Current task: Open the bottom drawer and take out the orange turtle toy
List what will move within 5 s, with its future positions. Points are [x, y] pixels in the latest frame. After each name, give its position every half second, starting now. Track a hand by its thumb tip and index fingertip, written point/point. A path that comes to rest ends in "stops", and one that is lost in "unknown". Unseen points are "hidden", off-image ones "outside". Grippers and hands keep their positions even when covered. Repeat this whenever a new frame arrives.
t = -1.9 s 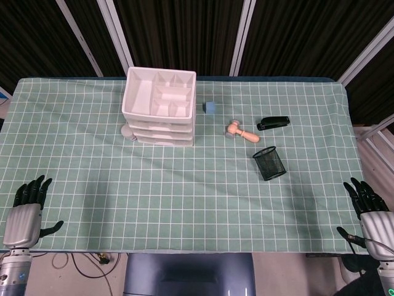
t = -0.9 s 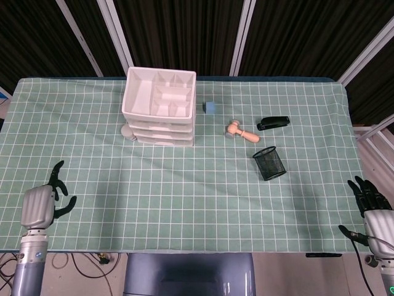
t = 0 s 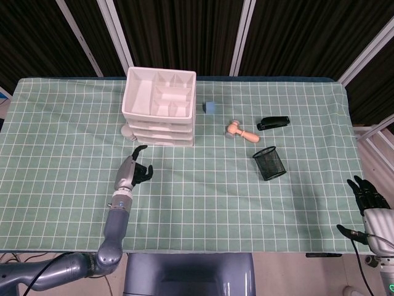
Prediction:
clear plastic drawer: [166, 131] [166, 131] [166, 131] [166, 131] [166, 131] [166, 131] [167, 132] [167, 136] [168, 141] [168, 144] [169, 144]
left robot hand: [151, 166]/[147, 146] [162, 162]/[157, 145] [170, 159]/[165, 144] [172, 158]/[167, 145] [174, 156]/[168, 143] [176, 154]/[171, 143] [179, 155]/[175, 144] [179, 159]/[177, 148] [177, 165]/[177, 154] [176, 170]/[176, 158] [175, 170]/[176, 156]

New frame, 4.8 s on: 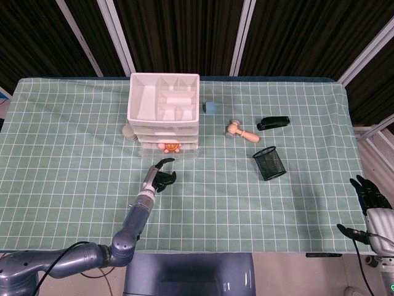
clear plastic drawer: [169, 144] [169, 144] [169, 144] [169, 148] [169, 158] [167, 165] stops
orange turtle toy: [171, 146] [171, 146] [171, 146] [171, 150] [171, 161] [171, 167] stops
left robot hand: [174, 172]/[174, 159] [177, 166]/[178, 150] [168, 166]/[171, 151] [165, 170]/[168, 156] [165, 179]/[169, 169] [163, 187]/[167, 176] [172, 187]/[178, 166] [164, 175]/[183, 153] [162, 175]/[184, 155] [162, 176]/[183, 159] [162, 176]/[180, 162]

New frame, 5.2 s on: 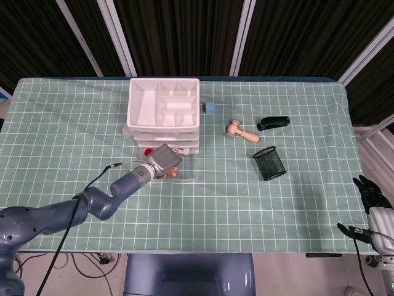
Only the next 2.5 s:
orange turtle toy: [168, 170] [174, 168] [184, 177] [181, 213] [162, 218] [156, 219]
left robot hand: [161, 176]/[179, 163] [166, 175]/[184, 161] [176, 184]/[196, 169] [173, 219]/[194, 206] [155, 224]/[176, 211] [146, 220]/[171, 199]

